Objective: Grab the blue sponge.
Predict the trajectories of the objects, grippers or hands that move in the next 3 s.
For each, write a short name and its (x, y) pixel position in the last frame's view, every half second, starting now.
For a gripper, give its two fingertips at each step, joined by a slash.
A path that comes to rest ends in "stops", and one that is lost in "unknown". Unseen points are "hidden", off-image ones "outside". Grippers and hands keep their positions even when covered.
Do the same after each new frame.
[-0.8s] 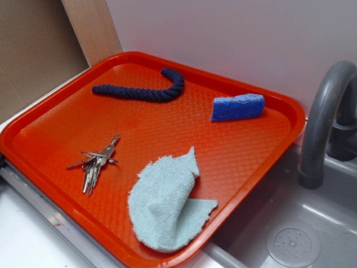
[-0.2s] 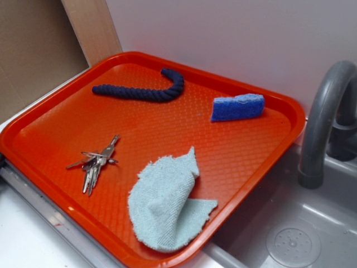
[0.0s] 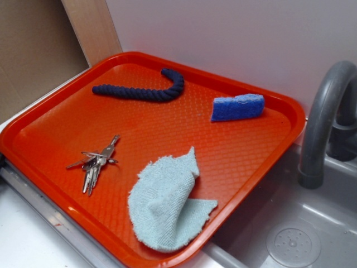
blue sponge: (238, 108) (238, 108) (238, 108) (238, 108) (232, 108) (217, 108) (208, 108)
black robot gripper: outside (21, 27)/(28, 17) (118, 58)/(125, 44) (184, 98)/(193, 80) (208, 126)/(217, 106) (200, 126)/(206, 109) (195, 126)/(199, 111)

